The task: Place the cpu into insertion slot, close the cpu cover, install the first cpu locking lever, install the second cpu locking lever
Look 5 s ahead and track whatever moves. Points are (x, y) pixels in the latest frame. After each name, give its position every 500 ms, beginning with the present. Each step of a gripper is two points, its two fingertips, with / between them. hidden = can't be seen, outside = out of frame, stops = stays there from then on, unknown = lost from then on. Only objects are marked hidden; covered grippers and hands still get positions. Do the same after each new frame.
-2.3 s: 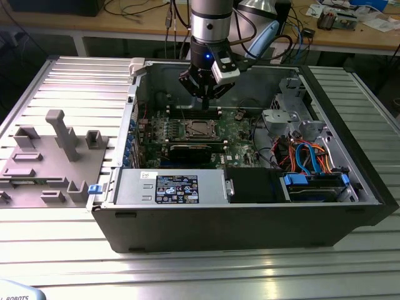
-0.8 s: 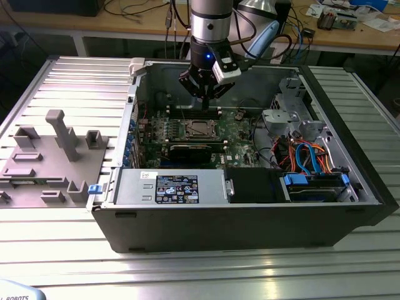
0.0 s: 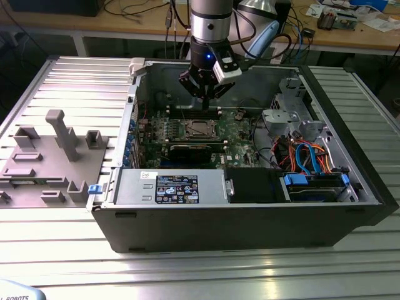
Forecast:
gripper: (205, 110)/(205, 110) (205, 110)/(205, 110) (205, 110)/(205, 110) (205, 110)/(205, 110) (206, 110)/(205, 110) (205, 110)/(205, 110) (202, 110)/(202, 110) (200, 109)/(200, 109) (197, 108)/(196, 108) (191, 108)/(191, 108) (186, 107)/(185, 107)

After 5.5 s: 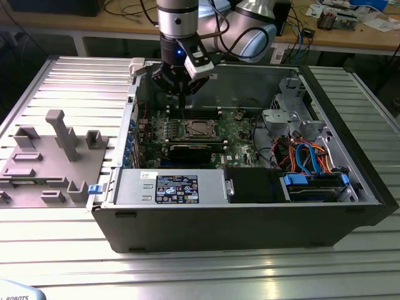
gripper: (182, 107)/(182, 107) (179, 107)/(179, 107) (177, 107)/(177, 107) (175, 106)/(175, 106) (175, 105)/(175, 105) (173, 104)/(173, 104) (173, 103)/(173, 103) (175, 102)/(175, 102) stops

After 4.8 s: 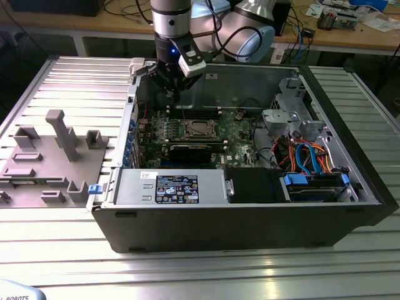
thin metal CPU locking lever: (182, 110) (183, 110) (183, 110) (183, 110) (184, 110) (184, 110) (185, 109) (185, 109) (190, 111) (196, 114) (196, 114)
gripper: (177, 102)/(177, 102) (177, 102)/(177, 102) (178, 102)/(177, 102) (178, 103)/(178, 103) (179, 103)/(179, 103) (181, 103)/(181, 103) (183, 103)/(182, 103) stops

